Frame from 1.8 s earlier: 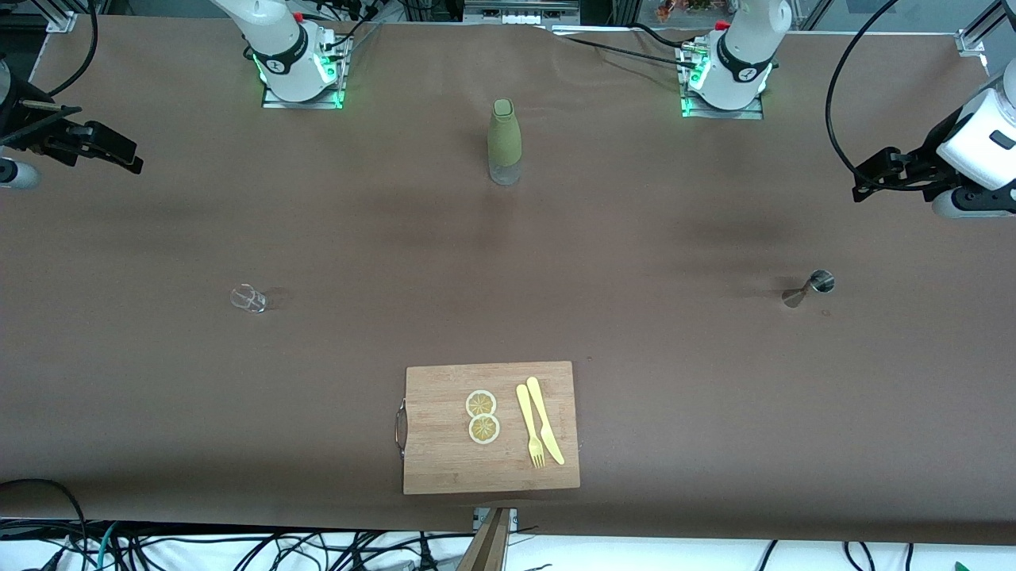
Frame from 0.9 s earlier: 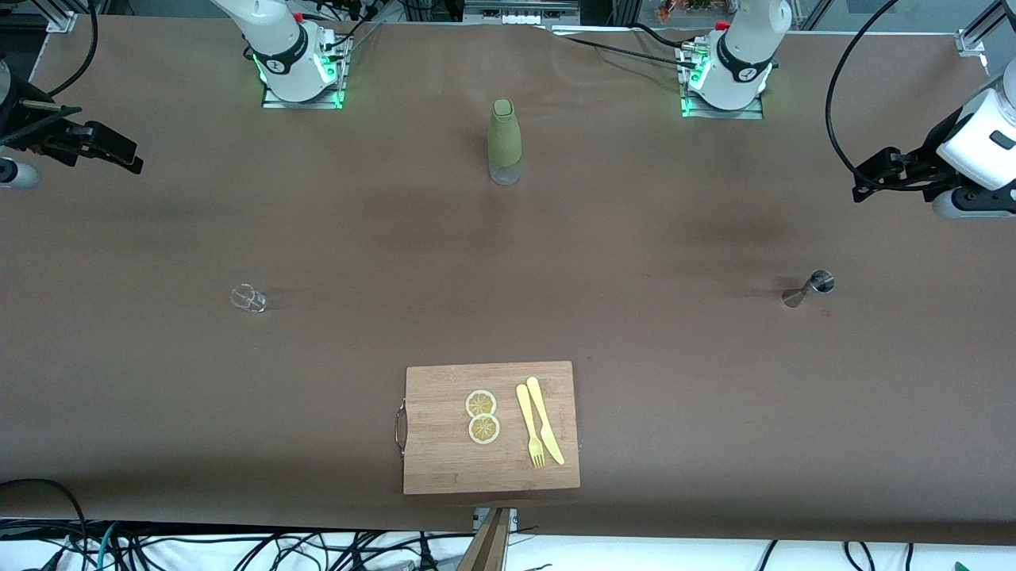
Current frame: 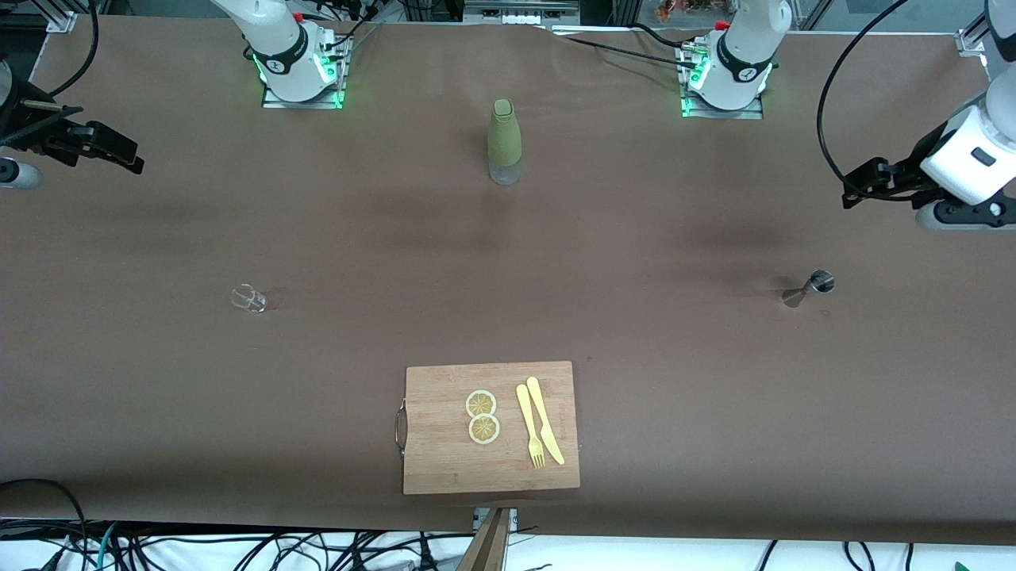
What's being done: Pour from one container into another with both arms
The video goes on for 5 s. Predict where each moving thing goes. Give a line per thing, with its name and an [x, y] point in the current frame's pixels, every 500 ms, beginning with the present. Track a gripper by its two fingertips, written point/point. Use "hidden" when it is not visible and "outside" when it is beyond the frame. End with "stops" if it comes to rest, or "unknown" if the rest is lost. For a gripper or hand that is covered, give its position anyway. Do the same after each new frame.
robot's left gripper: [846, 202]/[909, 202] [844, 208]/[907, 209] [835, 213]/[896, 215] [851, 206]/[915, 215] [896, 203]/[960, 217] [938, 198]/[997, 221] [985, 191]/outside [1011, 189]/outside [1003, 195]/outside [982, 203]/[1003, 246] [964, 210]/[981, 252]
robot's right gripper: [77, 161]/[137, 169] [77, 161]/[137, 169] [77, 161]/[137, 169] [89, 164]/[150, 164] [87, 179]/[145, 160] [75, 206]/[117, 167] [104, 237]/[127, 192] [151, 271]/[159, 225] [188, 295]/[194, 252] [210, 315]/[216, 274] [236, 323]/[241, 283]

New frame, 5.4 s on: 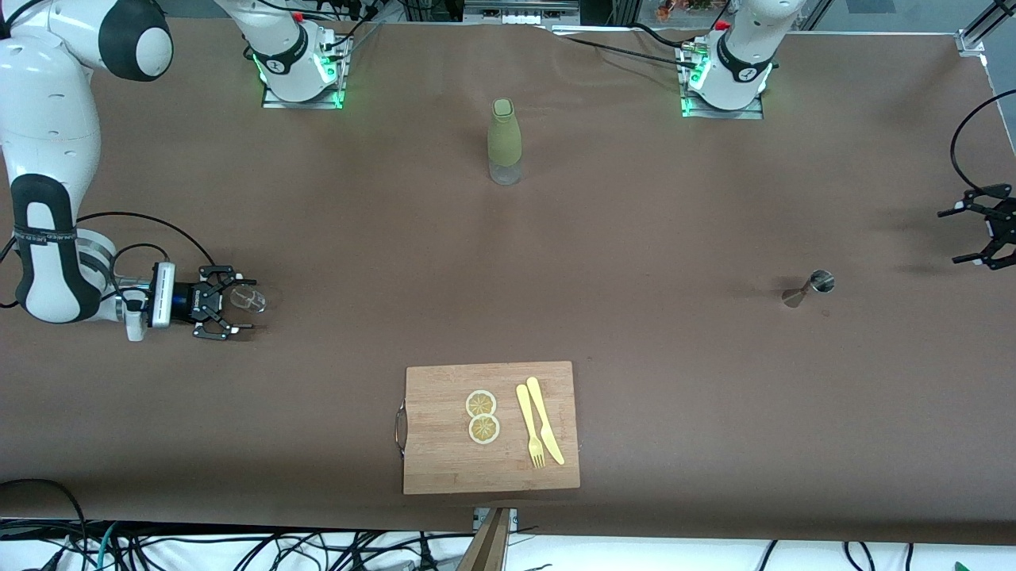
small clear glass: [248, 298] [248, 298] [251, 303] [268, 306] [287, 309] [305, 309] [328, 306] [336, 303] stops
robot's left gripper: [939, 219]/[954, 261] [917, 229]/[929, 271] [882, 247]/[892, 289] [851, 256]/[860, 296] [834, 267]/[844, 307] [816, 274]/[826, 314] [805, 276]/[814, 317] [794, 280]/[803, 320] [788, 285]/[795, 316] [786, 298]/[787, 303] [777, 305]/[778, 309]
robot's right gripper: [251, 324]/[254, 284] [257, 320]/[259, 287] [262, 314]/[263, 293] [278, 318]/[275, 296] [303, 318]/[298, 295] [322, 318]/[316, 295] [342, 314]/[336, 291] [348, 311]/[342, 288] stops

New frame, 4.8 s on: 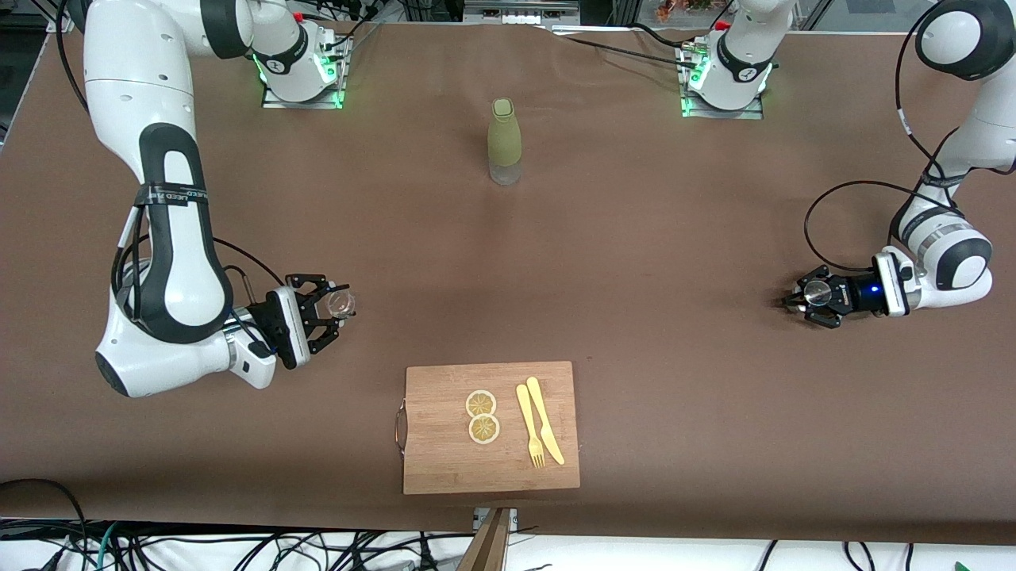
small clear glass: [340, 303] [350, 303] [361, 303] [400, 295] hidden hidden hidden hidden hidden hidden hidden
metal jigger: [806, 297] [771, 308] [735, 319] [677, 325] [618, 325] [576, 318] [553, 309] [535, 303] [522, 298] [516, 296] [513, 295]
robot's left gripper: [782, 301]/[782, 305] [759, 313]/[760, 317] [707, 323]/[708, 327] [648, 327]/[649, 331] [593, 329]/[594, 333] [551, 323]/[553, 328] [530, 317]/[532, 321] [515, 312]/[516, 316] [505, 308]/[507, 312] [496, 303]/[497, 306] [490, 300]/[492, 304]
robot's right gripper: [351, 311]/[346, 288] [351, 313]/[346, 289] [367, 311]/[364, 287] [399, 303]/[398, 279] [435, 294]/[438, 269] [457, 287]/[464, 263] [474, 281]/[482, 258] [483, 281]/[492, 259] [476, 289]/[486, 266] [474, 299]/[484, 276] [461, 309]/[471, 287]

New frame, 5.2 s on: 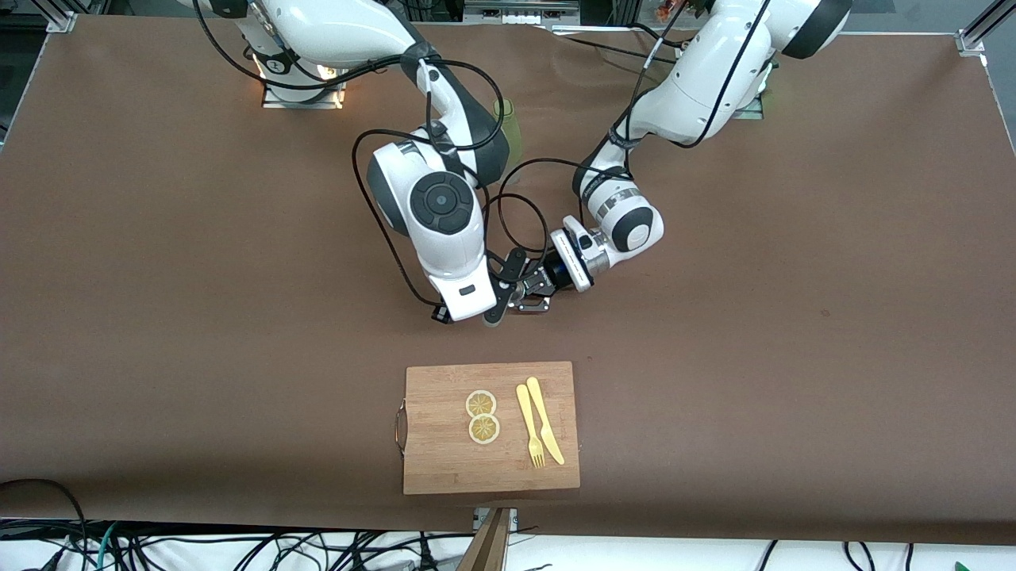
small clear glass: hidden hidden hidden [478, 275] [473, 280] [470, 283] [468, 280] [466, 277] [460, 271] [456, 266] [458, 260]
robot's right gripper: [454, 313]/[465, 291] [473, 299]/[481, 277] [472, 295]/[480, 274] [477, 292]/[483, 271] [473, 296]/[479, 276] [470, 304]/[476, 283] [475, 305]/[479, 285] [466, 297]/[473, 276] [449, 284]/[456, 262] stops

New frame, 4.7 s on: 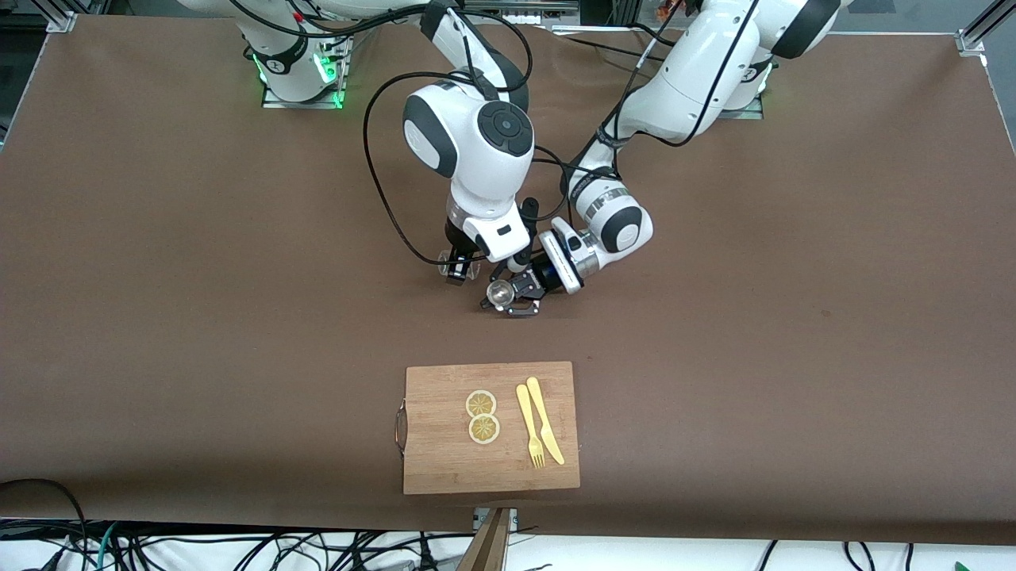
small clear glass: [456, 265] [460, 255] [452, 255] [450, 260] [448, 263] [448, 265] [422, 269] [395, 274] [368, 278] [341, 283] [314, 287]
metal jigger: [498, 295] [490, 290] [483, 287] stops
robot's left gripper: [477, 304]/[479, 308] [472, 300]/[474, 303] [463, 295]/[465, 299] [463, 295]/[464, 299] [462, 295]/[464, 298] [461, 285]/[462, 288] [461, 287]/[463, 291] [461, 287]/[463, 291] [461, 287]/[463, 291] [467, 300]/[469, 304] [466, 298]/[468, 302]
robot's right gripper: [451, 282]/[457, 260] [459, 273]/[464, 251] [449, 273]/[453, 251] [441, 280]/[444, 259] [444, 280]/[445, 259] [443, 282]/[443, 262] [446, 279]/[446, 259] [445, 282]/[448, 259] [406, 294]/[411, 269] [366, 304]/[374, 279] [318, 307]/[328, 282]

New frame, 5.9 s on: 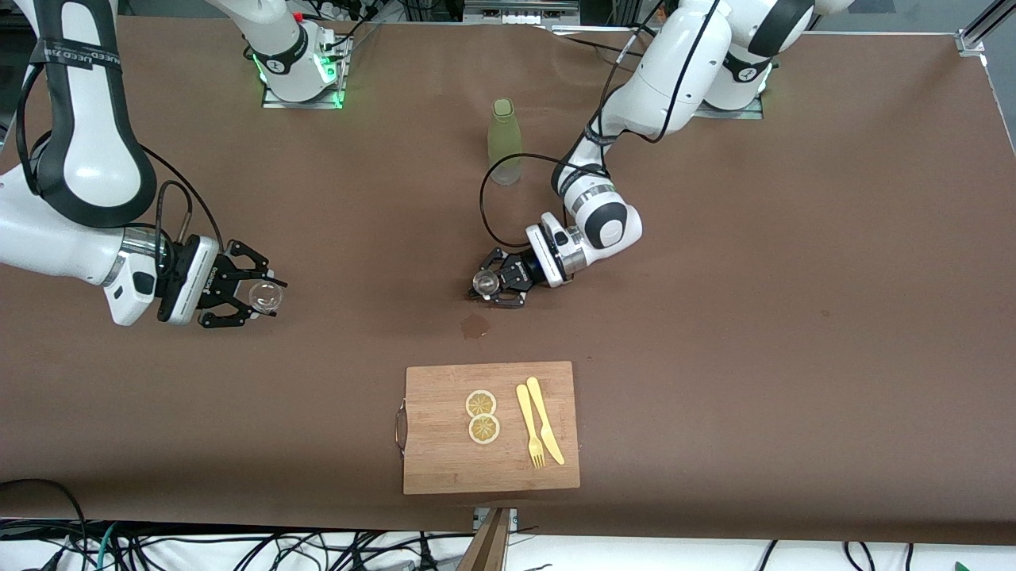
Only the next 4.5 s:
robot's right gripper: [274, 313]/[284, 287] [271, 304]/[279, 280] [267, 299]/[275, 276] [265, 301]/[273, 279] [272, 301]/[279, 279] [272, 307]/[280, 287] [267, 320]/[276, 300] [271, 322]/[280, 300] [260, 332]/[277, 293] [245, 333]/[261, 293]

